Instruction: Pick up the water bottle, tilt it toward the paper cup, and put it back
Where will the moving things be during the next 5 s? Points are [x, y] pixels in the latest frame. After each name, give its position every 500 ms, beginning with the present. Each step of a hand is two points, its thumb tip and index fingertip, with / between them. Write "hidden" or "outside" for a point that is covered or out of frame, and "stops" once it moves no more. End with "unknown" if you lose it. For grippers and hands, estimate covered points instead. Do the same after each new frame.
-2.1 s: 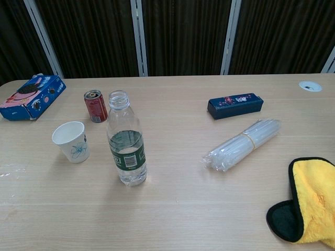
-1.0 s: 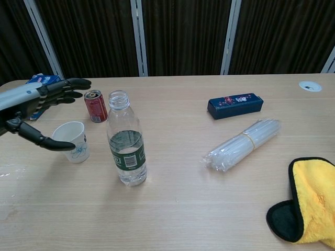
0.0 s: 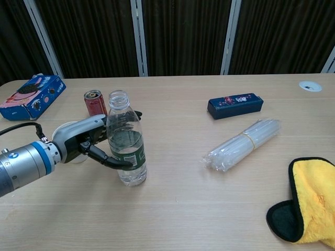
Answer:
clear plastic water bottle: [127, 142] [127, 143] [121, 131] [81, 76] [24, 70] [6, 94] [14, 110] [18, 112] [21, 109] [20, 108] [16, 108]
five-fingered robot hand: [132, 165]/[142, 113] [141, 170]/[151, 143] [141, 149]/[143, 134] [106, 99]/[110, 82] [44, 90]/[48, 73] [22, 113]/[27, 94] [25, 128]/[35, 91] [27, 129]/[38, 87] [29, 127]/[38, 87] [26, 124]/[38, 88] [18, 124]/[38, 88]

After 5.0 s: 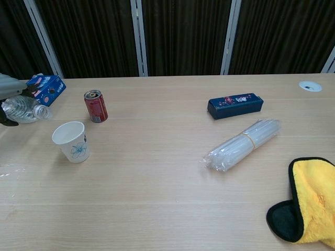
clear plastic water bottle: [16, 108] [19, 108] [22, 107] [22, 106] [22, 106] [23, 106] [23, 100] [25, 84] [36, 65] [83, 106] [110, 130]
five-fingered robot hand: [18, 124]/[38, 88] [21, 123]/[39, 90] [23, 121]/[41, 93] [21, 119]/[42, 92] [21, 119]/[42, 92] [23, 119]/[43, 92] [29, 115]/[40, 83] [43, 101]/[43, 72] [59, 83]/[65, 72] [104, 129]/[113, 111] [129, 151]/[134, 132]

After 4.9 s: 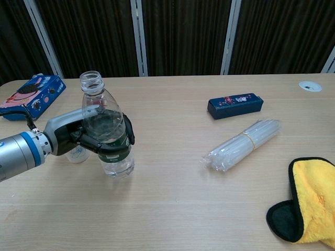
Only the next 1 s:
clear plastic water bottle: [108, 128] [117, 139] [121, 143]
five-fingered robot hand: [128, 148]/[132, 131] [134, 161]/[143, 139] [126, 162]/[140, 109]

